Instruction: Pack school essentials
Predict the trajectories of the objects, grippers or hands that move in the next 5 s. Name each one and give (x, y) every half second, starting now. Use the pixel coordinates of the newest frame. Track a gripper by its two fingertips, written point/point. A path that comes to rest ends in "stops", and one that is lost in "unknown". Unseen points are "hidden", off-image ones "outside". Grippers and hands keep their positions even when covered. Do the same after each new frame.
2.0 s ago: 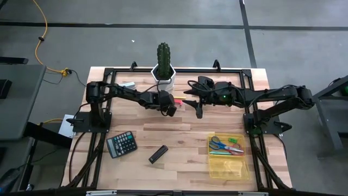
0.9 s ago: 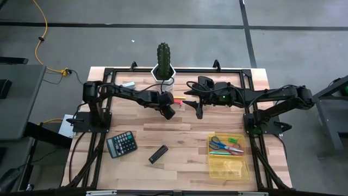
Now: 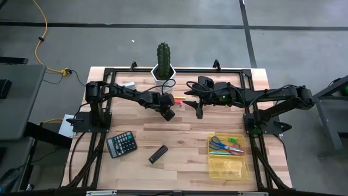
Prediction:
small red paper clip: hidden hidden hidden hidden (164, 97) (171, 98) (171, 97) (171, 97) (170, 97) (170, 97) hidden
robot's left gripper: (165, 108)/(165, 109) (164, 106)/(164, 106) (164, 91)/(164, 91) (158, 97)/(158, 97) (163, 96)/(163, 97) (170, 98)/(170, 98) stops
robot's right gripper: (183, 101)/(184, 94) (183, 101)/(184, 94) (183, 102)/(184, 95) (183, 103)/(184, 95) (177, 105)/(177, 96) (170, 103)/(171, 95) (168, 104)/(169, 95) (166, 103)/(167, 95) (166, 102)/(167, 97) stops

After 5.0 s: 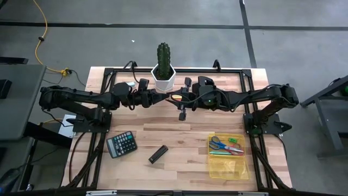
small red paper clip: hidden hidden hidden (176, 93) (189, 92) hidden hidden hidden hidden hidden (223, 150)
robot's left gripper: (169, 96)/(169, 96) (169, 96)/(169, 96) (169, 94)/(169, 95) (164, 82)/(163, 84) (152, 88)/(152, 93) (151, 93)/(151, 98) stops
robot's right gripper: (166, 99)/(167, 94) (166, 98)/(167, 95) (167, 97)/(167, 95) (176, 92)/(177, 90) (193, 97)/(193, 96) (197, 100)/(197, 100) (203, 117)/(203, 117) (223, 141)/(223, 141) (225, 140)/(225, 139) (223, 143)/(226, 138) (203, 113)/(206, 106)

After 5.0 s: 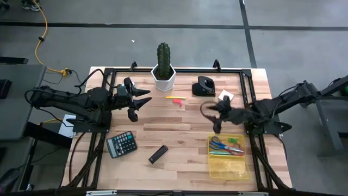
pink sticky note pad: (226, 97) hidden hidden hidden hidden hidden hidden hidden hidden (222, 90) (206, 86)
robot's right gripper: (203, 116)/(206, 109) (196, 100)/(198, 92) (196, 100)/(197, 92) (223, 107)/(228, 102) (227, 107)/(231, 102) (225, 107)/(230, 102) (225, 105)/(229, 101) (226, 105)/(228, 103) (226, 102)/(226, 102) (229, 95)/(229, 95) (211, 90)/(211, 90)

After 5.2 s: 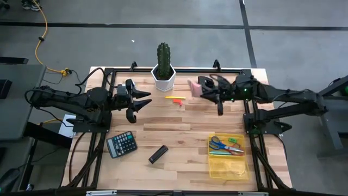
pink sticky note pad: (195, 88) (188, 95) (199, 112) (210, 130) (214, 137) (216, 141) stops
robot's right gripper: (200, 96)/(200, 96) (193, 102)/(193, 102) (193, 102)/(193, 102) (210, 129)/(210, 129) (230, 144)/(230, 144) (226, 143)/(226, 143) (224, 145)/(224, 144) (222, 151)/(220, 142) (199, 118)/(201, 112) (196, 104)/(197, 95) (196, 105)/(197, 96)

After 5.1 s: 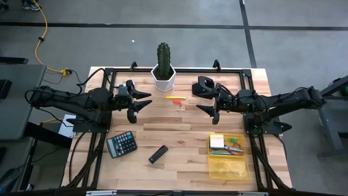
robot's left gripper: (151, 95)/(152, 101) (157, 94)/(158, 98) (170, 93)/(173, 99) (181, 93)/(183, 99) (180, 96)/(183, 101) (180, 96)/(183, 100) (182, 97)/(186, 101) (175, 86)/(177, 92) (149, 88)/(150, 94) (147, 85)/(148, 92) (146, 84)/(147, 91)
robot's right gripper: (196, 105)/(197, 96) (196, 105)/(197, 96) (196, 105)/(197, 96) (196, 103)/(197, 95) (196, 102)/(198, 94) (196, 102)/(198, 93) (196, 102)/(198, 93) (196, 102)/(198, 93) (196, 102)/(198, 93) (196, 101)/(198, 93) (182, 97)/(186, 90)

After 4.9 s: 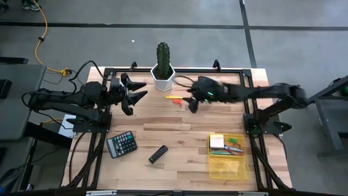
yellow pen: (176, 97) (176, 97) (176, 97) (176, 97) (177, 96) (180, 98) (185, 102) (189, 100) (192, 98) (205, 116) (221, 138)
robot's left gripper: (146, 84)/(147, 91) (147, 85)/(147, 92) (147, 85)/(147, 92) (147, 85)/(147, 92) (147, 85)/(147, 92) (147, 86)/(148, 93) (147, 87)/(148, 94) (148, 91)/(148, 99) stops
robot's right gripper: (183, 98)/(187, 92) (180, 95)/(185, 90) (180, 100)/(183, 94) (182, 100)/(184, 96) (184, 99)/(184, 99) (183, 98)/(183, 98) (194, 112)/(194, 112) (194, 105)/(194, 105) (194, 105)/(194, 105) (205, 132)/(205, 132) (242, 150)/(242, 150)

